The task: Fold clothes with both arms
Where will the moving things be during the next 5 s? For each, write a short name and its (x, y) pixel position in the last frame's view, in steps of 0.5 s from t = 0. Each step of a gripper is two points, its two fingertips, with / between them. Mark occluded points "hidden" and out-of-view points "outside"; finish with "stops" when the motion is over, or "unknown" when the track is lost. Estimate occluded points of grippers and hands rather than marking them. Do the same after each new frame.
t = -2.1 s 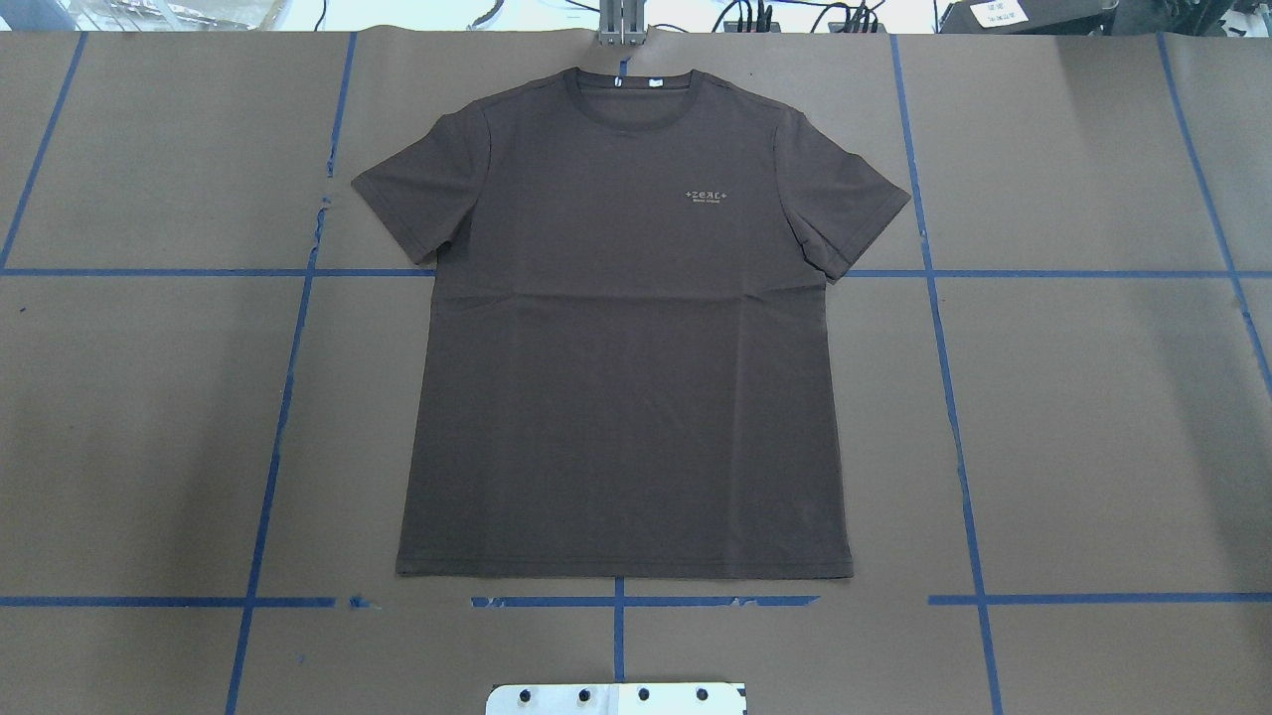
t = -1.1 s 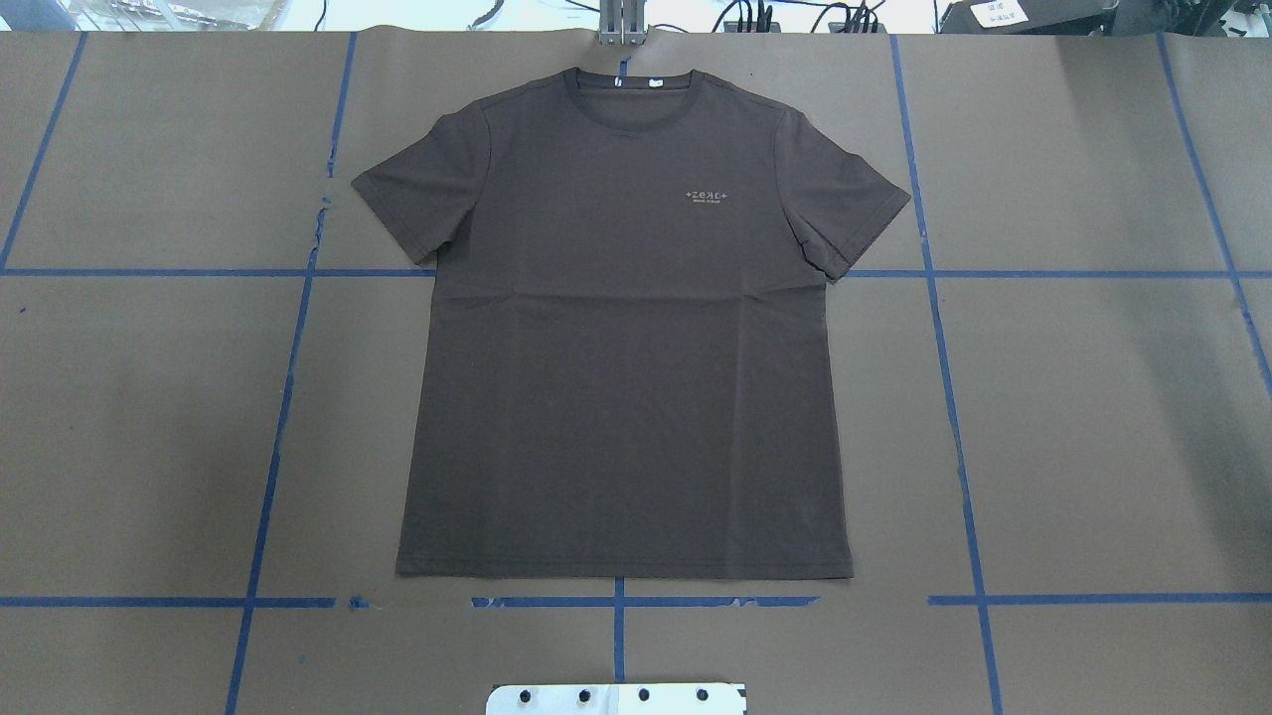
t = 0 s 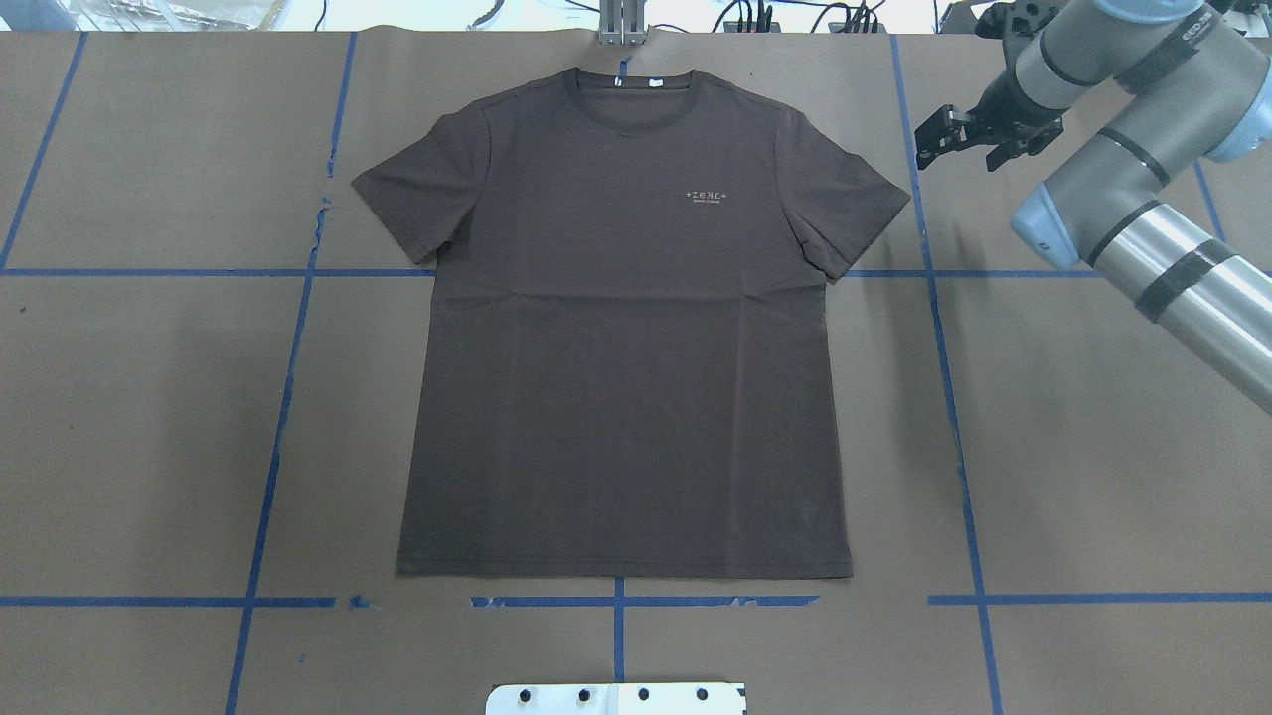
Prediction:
robot's right gripper: (920, 165)/(984, 166) (883, 185)/(945, 185) (870, 192)/(932, 191) (872, 194)/(923, 193) (884, 196)/(905, 196) (891, 194)/(893, 194) (884, 195)/(902, 194) (869, 194)/(928, 193) (867, 200)/(926, 199) (871, 201)/(914, 201) (882, 191)/(884, 191)

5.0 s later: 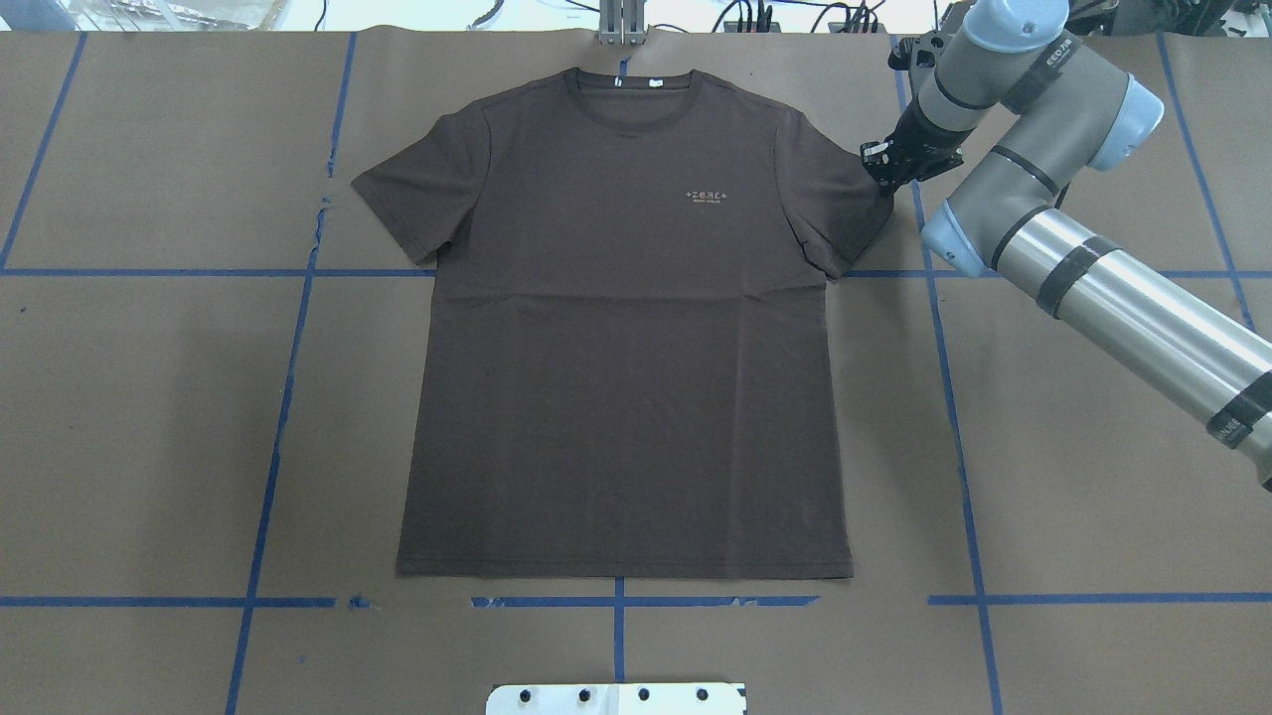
robot's left gripper: outside outside outside outside outside (58, 95)/(129, 111) (280, 165)/(348, 162) (333, 183)/(397, 177) stops
robot's right gripper: (883, 192)/(884, 192) (845, 163)/(847, 163) (761, 134)/(763, 134) (699, 148)/(702, 147) (687, 151)/(728, 146) (740, 154)/(812, 158) (832, 194)/(910, 200) (845, 205)/(923, 211) stops

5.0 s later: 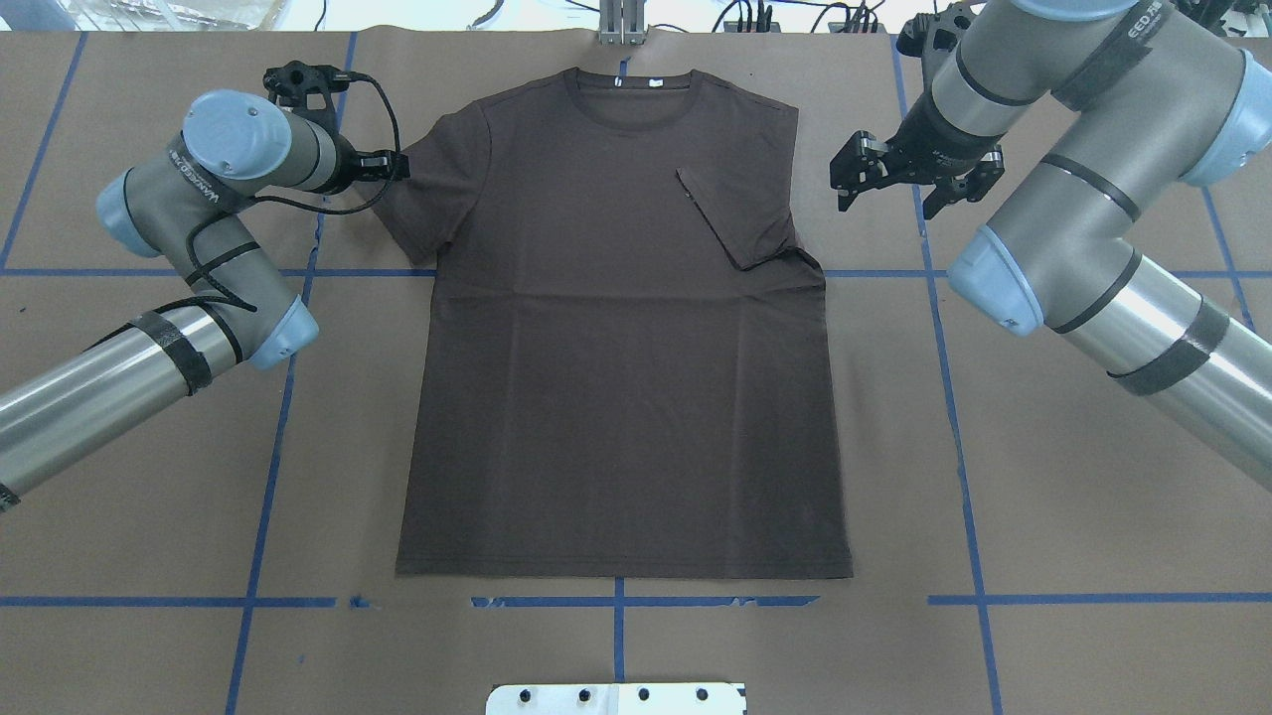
robot's left gripper: (335, 178)/(397, 176) (345, 180)/(394, 179) (356, 182)/(390, 181) (379, 176)/(381, 175) (416, 147)/(417, 147) (528, 176)/(530, 176) (564, 197)/(566, 197) (555, 196)/(603, 186) (489, 246)/(559, 238) (396, 288)/(473, 289) (390, 289)/(468, 291)
robot's right gripper: (843, 206)/(921, 213) (844, 205)/(922, 212) (845, 204)/(923, 211) (846, 204)/(924, 211) (847, 204)/(924, 212) (849, 205)/(926, 213) (848, 206)/(926, 214) (847, 206)/(925, 214) (839, 264)/(918, 275) (827, 400)/(903, 416) (797, 521)/(871, 541)

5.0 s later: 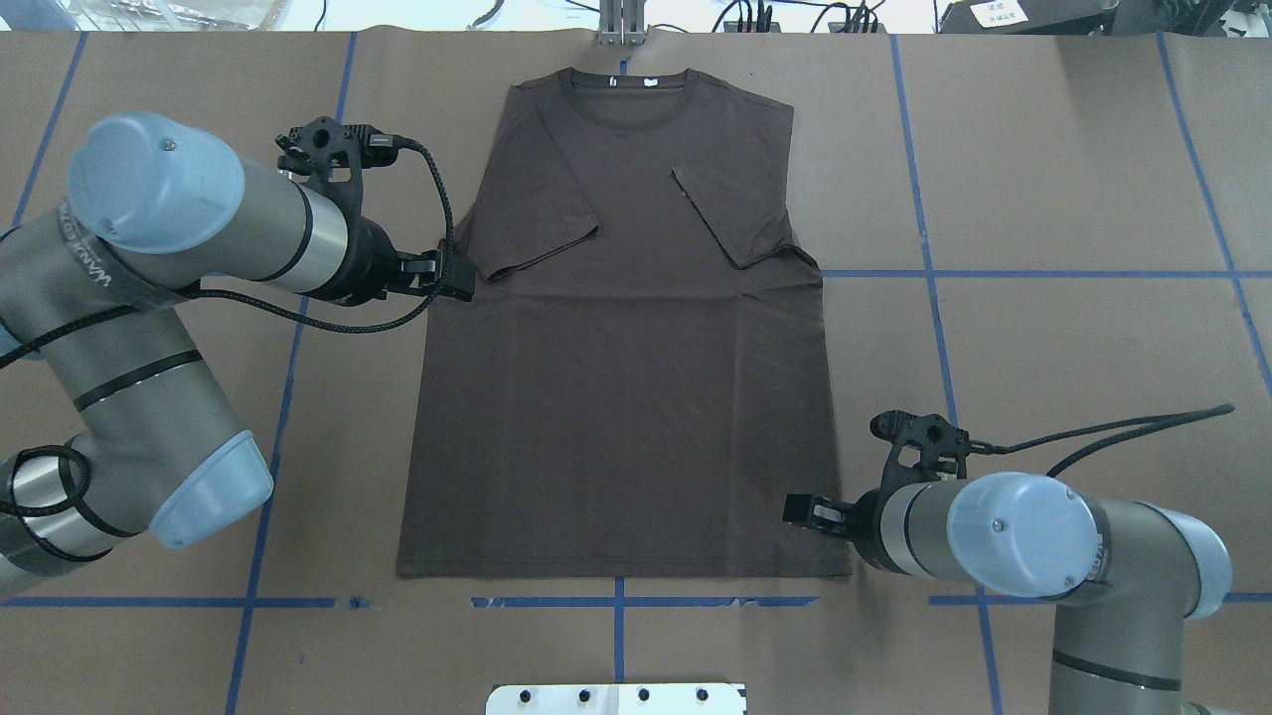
robot's left gripper: (390, 290)/(467, 291) (392, 288)/(470, 290) (392, 287)/(470, 289) (391, 287)/(469, 289) (391, 289)/(469, 291) (404, 378)/(481, 363) (410, 507)/(484, 480) (359, 570)/(434, 540) (357, 593)/(433, 563) (379, 590)/(453, 561) (381, 584)/(455, 555)
robot's right gripper: (798, 515)/(871, 535) (799, 543)/(872, 563) (802, 549)/(868, 568) (817, 556)/(848, 565) (829, 559)/(832, 559) (823, 539)/(826, 539) (818, 519)/(820, 520) (814, 511)/(817, 512) stops

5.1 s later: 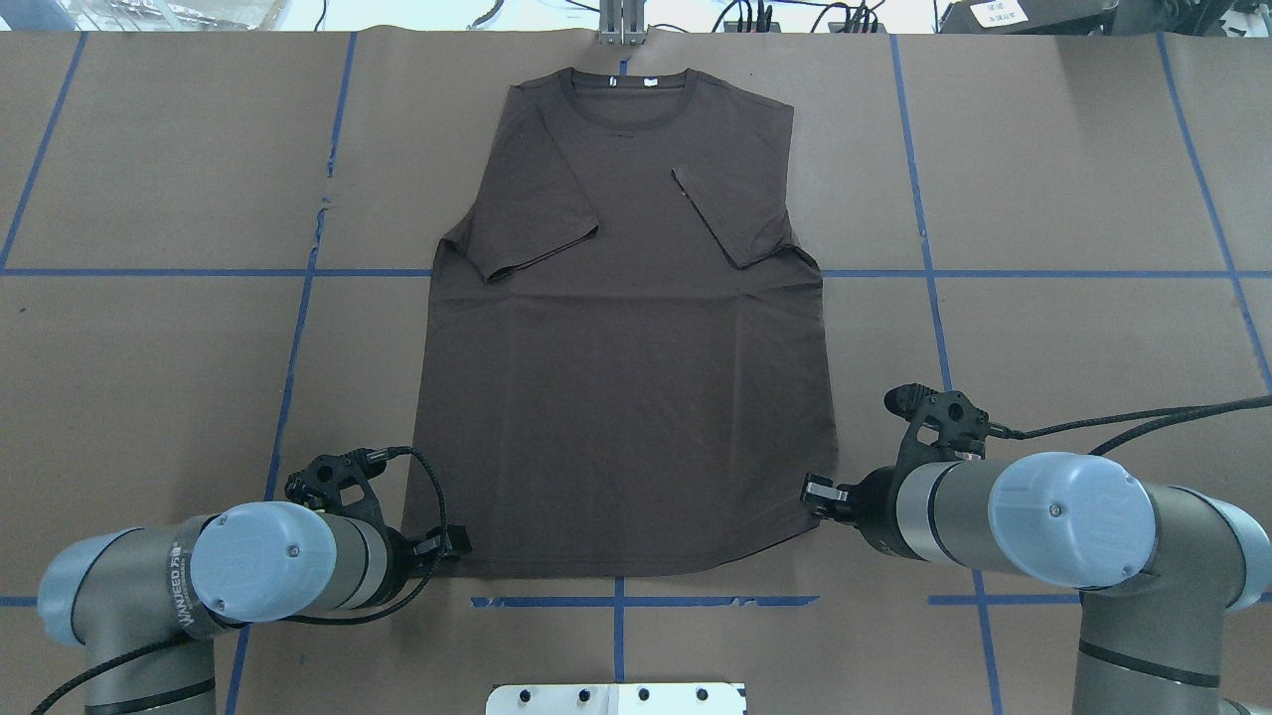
dark brown T-shirt: (626, 330) (626, 330) (626, 330) (626, 330) (626, 333) (627, 359) (643, 444) (641, 415) (634, 347) (630, 328) (627, 309)
robot's left gripper: (380, 582)/(454, 553) (380, 575)/(451, 547) (399, 568)/(442, 551) (418, 562)/(430, 557) (427, 561)/(429, 560) (417, 588)/(419, 587) (418, 668)/(421, 667) (412, 621)/(415, 620) (400, 420)/(403, 420) (399, 303)/(402, 302) (411, 237)/(413, 236)
robot's right gripper: (817, 506)/(819, 507) (818, 507)/(819, 508) (818, 506)/(820, 507) (821, 507)/(823, 507) (823, 507)/(825, 508) (850, 552)/(853, 553) (878, 655)/(880, 656) (876, 550)/(878, 551) (857, 387)/(859, 388) (821, 270)/(823, 271) (821, 209)/(822, 210)

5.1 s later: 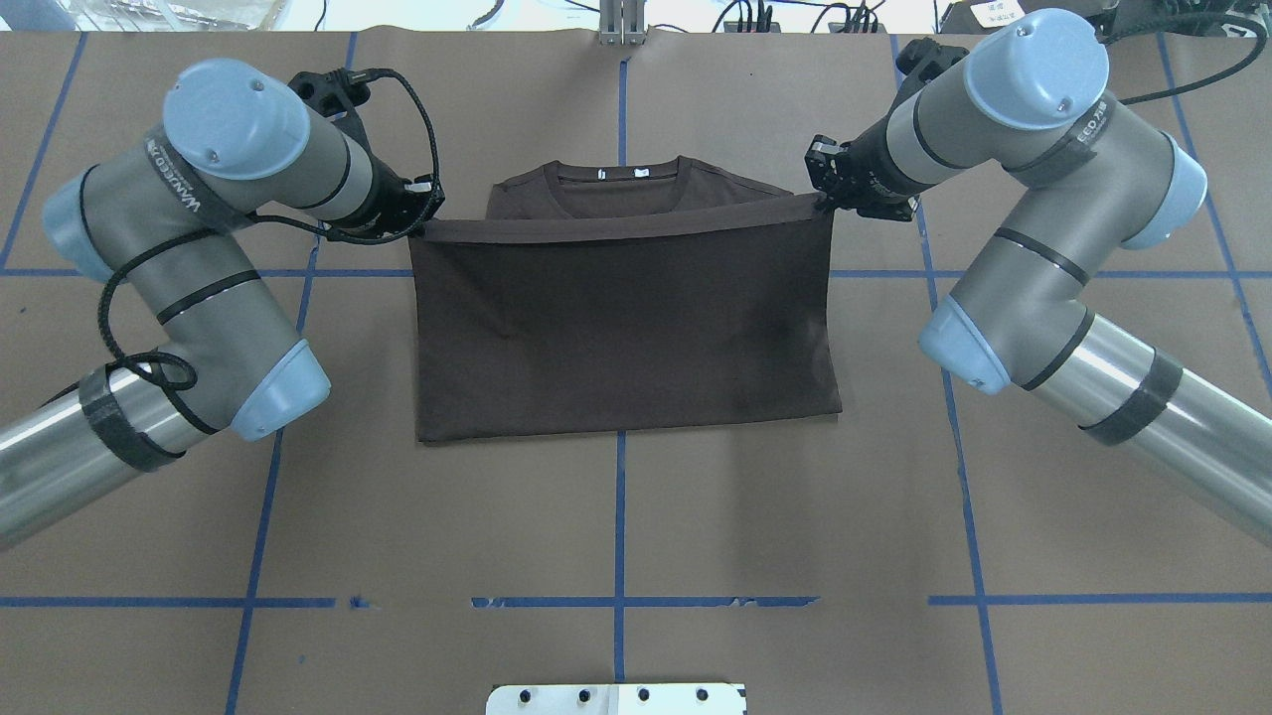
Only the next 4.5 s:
robot's left gripper: (416, 229)/(419, 229) (432, 210)/(434, 209) (432, 197)/(434, 196) (454, 182)/(455, 181) (452, 180)/(454, 179) (454, 178)/(456, 178) (446, 177)/(469, 170) (426, 175)/(492, 155) stops
robot's right gripper: (822, 204)/(823, 205) (822, 192)/(824, 193) (823, 184)/(825, 185) (808, 174)/(810, 175) (807, 165)/(809, 166) (806, 163)/(808, 164) (802, 163)/(816, 171) (786, 179)/(846, 211) (814, 320)/(879, 349) (800, 359)/(860, 382)

